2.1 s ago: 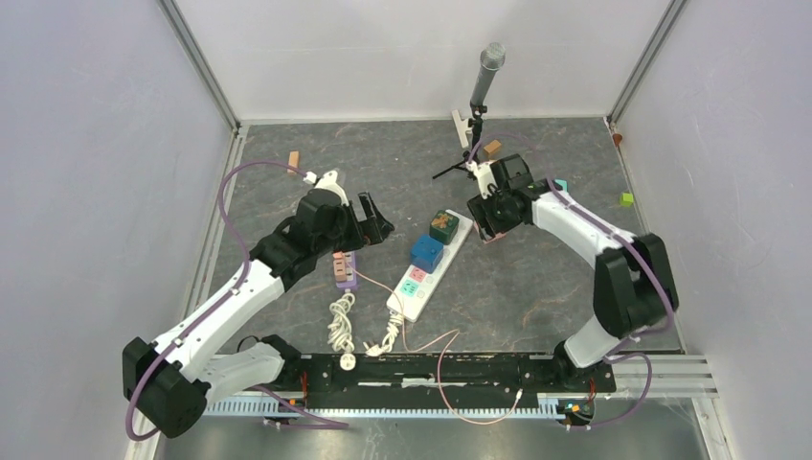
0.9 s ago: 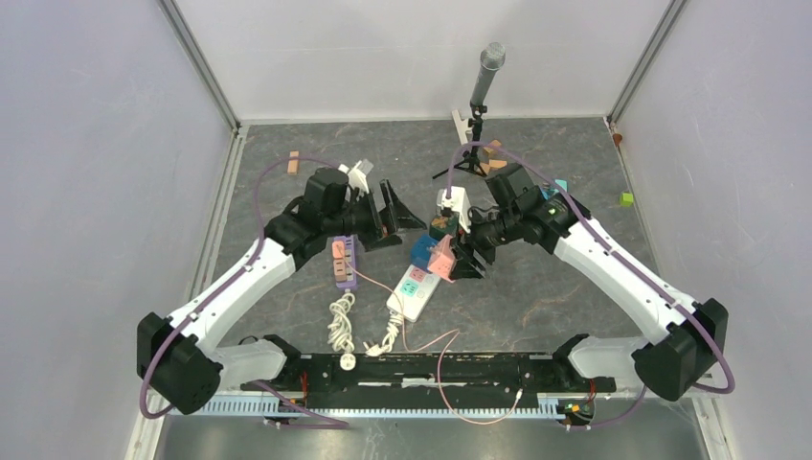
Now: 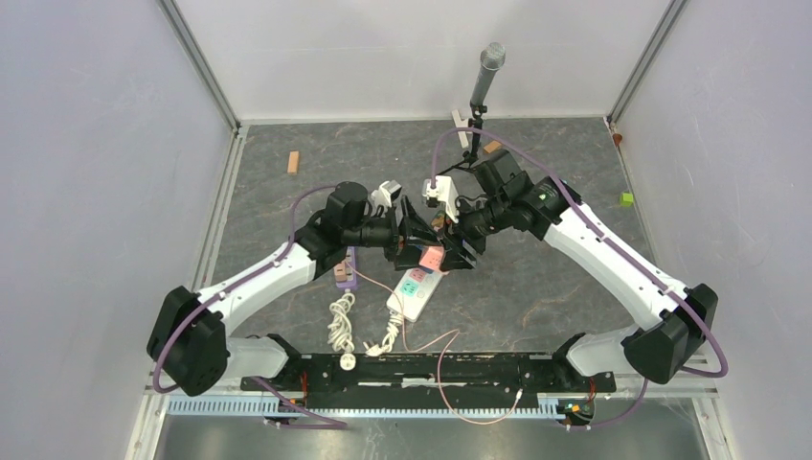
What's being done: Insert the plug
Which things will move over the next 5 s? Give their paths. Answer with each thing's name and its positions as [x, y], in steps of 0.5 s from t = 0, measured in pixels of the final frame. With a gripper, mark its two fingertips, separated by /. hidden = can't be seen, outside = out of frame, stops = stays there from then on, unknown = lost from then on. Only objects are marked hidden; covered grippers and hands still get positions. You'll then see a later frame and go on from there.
pink cube plug: [433, 258] [435, 248] [437, 207] [439, 197] stops
robot's left gripper: [435, 261]/[446, 243] [438, 247]/[448, 233] [433, 212]/[438, 200] [443, 205]/[439, 194] stops
robot's right gripper: [440, 266]/[443, 242] [439, 252]/[452, 217] [444, 229]/[465, 191] [434, 212]/[454, 167] [423, 214]/[438, 169] [421, 212]/[430, 176] [418, 222]/[429, 178] [418, 214]/[428, 179] [418, 216]/[428, 185] [421, 212]/[438, 173] [424, 213]/[438, 178]

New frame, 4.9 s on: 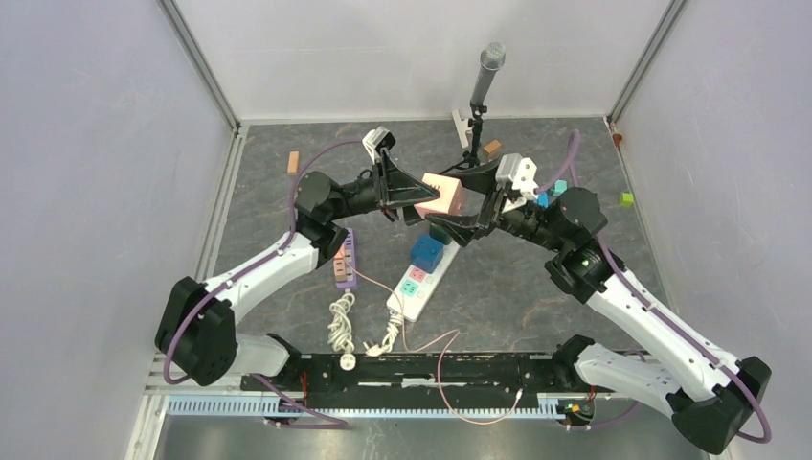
pink cube plug: [439, 196] [439, 194] [447, 201] [454, 213] [461, 237] [462, 249] [458, 242] [457, 246] [435, 262] [421, 268] [417, 271]
robot's left gripper: [447, 206]/[440, 193] [447, 206]/[440, 192] [443, 214]/[436, 195] [396, 240]/[421, 226] [391, 266]/[419, 254] [414, 273]/[437, 262] [422, 263]/[447, 251] [407, 272]/[430, 264] [389, 288]/[406, 285] [384, 293]/[397, 291] [383, 293]/[396, 291]
robot's right gripper: [426, 211]/[442, 175] [422, 212]/[434, 182] [429, 210]/[445, 184] [447, 227]/[468, 210] [470, 262]/[490, 254] [450, 253]/[469, 246] [452, 250]/[468, 239] [456, 259]/[470, 242] [433, 282]/[442, 262] [422, 280]/[432, 260] [414, 283]/[424, 263]

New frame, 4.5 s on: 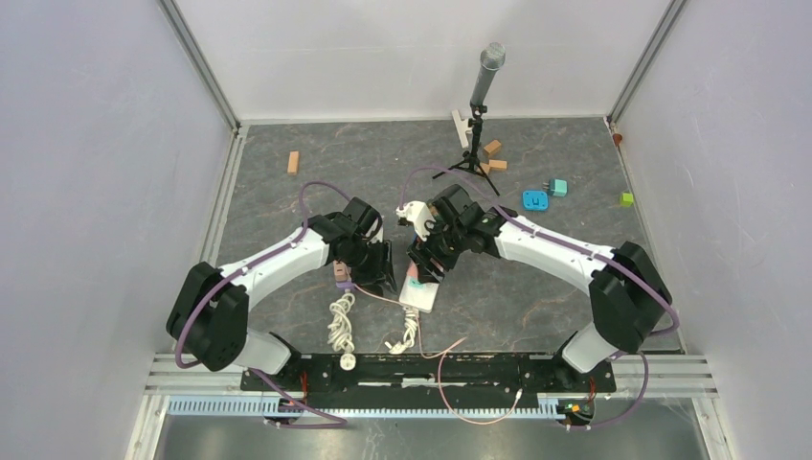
pink cube plug: [420, 268] [417, 271] [415, 273] [415, 273] [415, 274] [415, 276] [416, 275] [417, 275] [417, 274] [408, 271] [400, 268]
robot's left gripper: [384, 293]/[397, 292] [383, 293]/[396, 291] [383, 293]/[396, 291] [383, 293]/[395, 291] [383, 293]/[395, 291] [383, 293]/[395, 291] [382, 293]/[394, 291] [381, 294]/[393, 292] [381, 293]/[393, 292] [374, 291]/[393, 289] [336, 285]/[371, 280]
robot's right gripper: [420, 279]/[429, 260] [414, 282]/[424, 262] [416, 282]/[426, 262] [416, 283]/[425, 262] [416, 285]/[424, 264] [416, 285]/[424, 264] [416, 287]/[423, 264] [418, 285]/[425, 262] [421, 286]/[429, 266] [418, 285]/[426, 264] [404, 278]/[413, 258]

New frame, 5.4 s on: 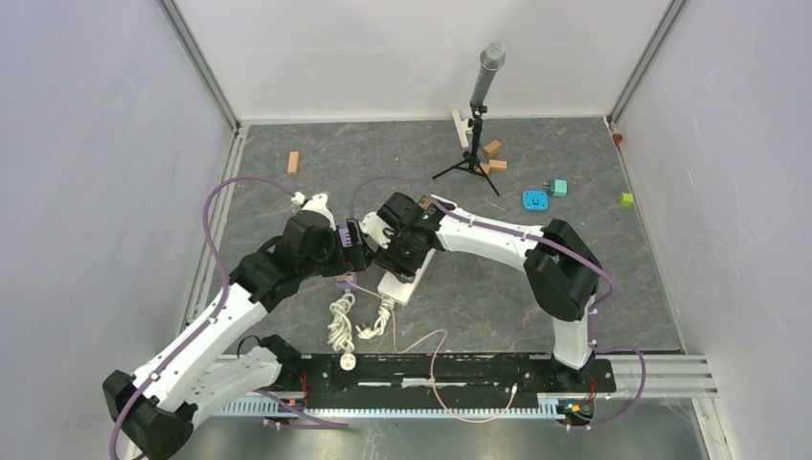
pink cube plug: hidden hidden [405, 264] [406, 264] [408, 264] [407, 262] [405, 259] [407, 255] [410, 250] [410, 246] [409, 238]
robot's left gripper: [340, 259]/[372, 253] [337, 249]/[369, 243] [339, 248]/[371, 243] [342, 249]/[373, 244] [344, 254]/[375, 248] [349, 254]/[377, 247] [370, 258]/[385, 243] [393, 250]/[399, 242] [402, 238]/[403, 236] [394, 246]/[407, 229] [405, 247]/[418, 229]
robot's right gripper: [404, 279]/[413, 258] [405, 281]/[414, 260] [403, 281]/[414, 262] [404, 283]/[415, 264] [403, 281]/[414, 261] [408, 275]/[419, 257] [410, 272]/[418, 251] [407, 271]/[416, 251] [408, 261]/[420, 246] [409, 257]/[420, 240] [411, 256]/[419, 238]

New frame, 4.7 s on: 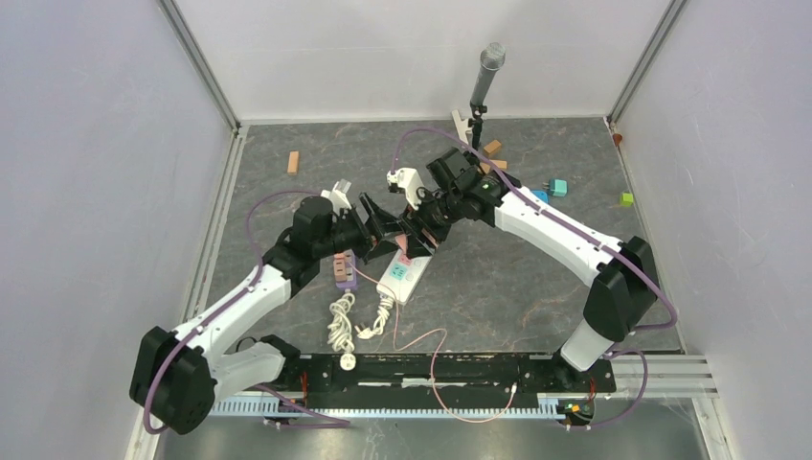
pink cube plug: [409, 245] [410, 232] [412, 218] [412, 210] [413, 205] [414, 200] [414, 199] [415, 197] [413, 198] [414, 205] [407, 238]
robot's left gripper: [399, 246]/[413, 228] [407, 244]/[419, 227] [413, 245]/[415, 223] [419, 226]/[412, 208] [421, 220]/[412, 202] [419, 212]/[409, 193] [419, 210]/[407, 191] [419, 210]/[407, 191] [420, 208]/[407, 189] [414, 221]/[403, 195] [358, 220]/[382, 201]
robot's right gripper: [408, 253]/[417, 234] [410, 256]/[417, 237] [406, 245]/[414, 226] [399, 228]/[407, 210] [401, 223]/[411, 205] [405, 203]/[424, 174] [414, 207]/[433, 181] [406, 209]/[419, 186] [404, 203]/[413, 187] [405, 207]/[415, 192] [407, 240]/[421, 228]

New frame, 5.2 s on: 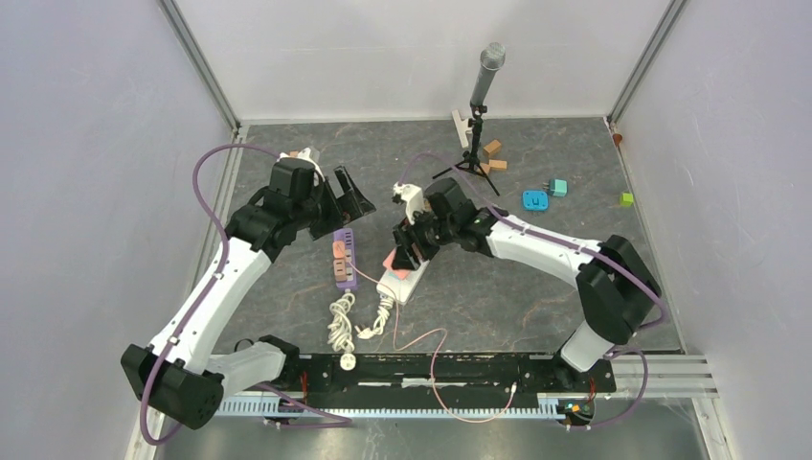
robot's left gripper: [344, 223]/[373, 207] [346, 230]/[376, 215] [348, 234]/[378, 219] [350, 238]/[379, 224] [350, 241]/[379, 226] [349, 241]/[378, 226] [342, 238]/[371, 223] [345, 239]/[375, 225] [342, 227]/[371, 213] [349, 208]/[377, 194] [357, 212]/[385, 198]
robot's right gripper: [395, 264]/[407, 250] [396, 268]/[408, 252] [394, 269]/[406, 253] [395, 268]/[406, 251] [395, 272]/[405, 254] [389, 271]/[399, 252] [386, 272]/[396, 252] [392, 277]/[402, 257] [395, 277]/[411, 248] [453, 204]/[484, 191] [521, 201]/[551, 210]

